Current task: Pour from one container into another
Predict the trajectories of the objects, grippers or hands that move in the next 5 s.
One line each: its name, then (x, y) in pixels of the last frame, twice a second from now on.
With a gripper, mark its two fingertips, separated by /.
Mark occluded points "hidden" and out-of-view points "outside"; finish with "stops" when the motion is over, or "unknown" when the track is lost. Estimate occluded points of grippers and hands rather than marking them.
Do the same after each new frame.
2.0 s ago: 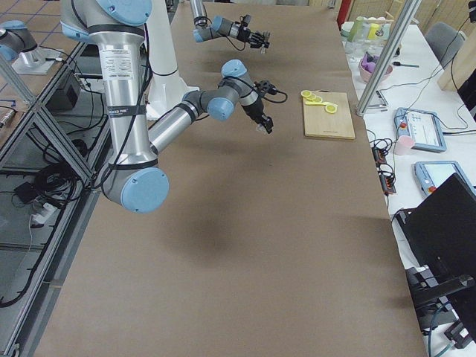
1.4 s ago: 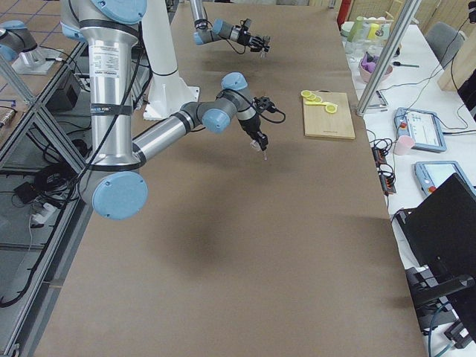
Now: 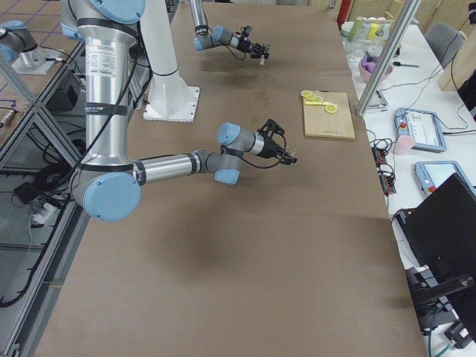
small clear glass cup: (290, 153) (287, 156) (284, 160) (277, 164) (266, 170) (254, 175) (244, 180) (245, 187) (245, 194) (245, 198) (245, 198)
robot's right gripper: (289, 154)/(295, 160) (291, 163)/(296, 170) (285, 160)/(290, 168) (282, 165)/(285, 173) (265, 169)/(268, 177) (253, 171)/(255, 179) (250, 179)/(251, 188) (250, 186)/(251, 196) (251, 195)/(252, 204) (252, 194)/(253, 203) (250, 188)/(251, 206)

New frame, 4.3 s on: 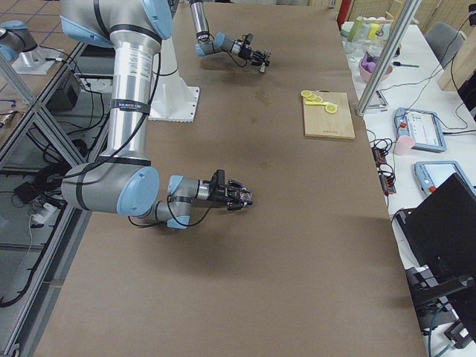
robot's left gripper: (269, 65)/(268, 67) (269, 65)/(268, 67) (269, 66)/(268, 67) (269, 66)/(268, 68) (268, 62)/(266, 69) (268, 62)/(266, 69) (268, 58)/(265, 66) (262, 53)/(259, 60) (251, 55)/(247, 62) (249, 53)/(245, 59) (249, 48)/(245, 55)
robot's right gripper: (252, 194)/(253, 203) (250, 190)/(251, 206) (249, 184)/(250, 202) (250, 181)/(252, 199) (255, 166)/(259, 182) (261, 156)/(265, 172) (260, 157)/(263, 174) (260, 160)/(260, 179) (260, 171)/(260, 192) (258, 181)/(256, 204) (253, 195)/(255, 218)

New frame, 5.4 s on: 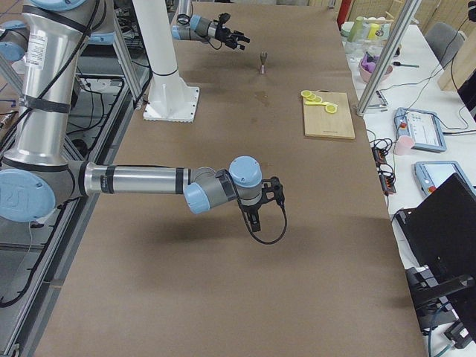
robot's left gripper: (249, 43)/(245, 50) (249, 42)/(244, 48) (249, 43)/(244, 50) (249, 44)/(244, 50) (249, 44)/(244, 51) (249, 46)/(243, 53) (252, 45)/(246, 53) (257, 45)/(249, 54) (262, 43)/(255, 52) (269, 41)/(261, 50) (276, 36)/(269, 45)
robot's right gripper: (249, 203)/(255, 226) (245, 214)/(247, 239) (238, 226)/(236, 251) (237, 231)/(236, 256) (236, 231)/(236, 256) (236, 230)/(237, 255) (236, 229)/(236, 254) stops

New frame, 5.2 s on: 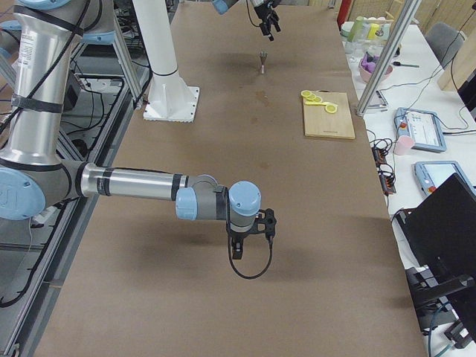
robot's left gripper: (278, 34)/(272, 43) (283, 29)/(278, 36) (285, 23)/(282, 29) (287, 15)/(285, 20) (284, 0)/(281, 5) outside outside outside stops

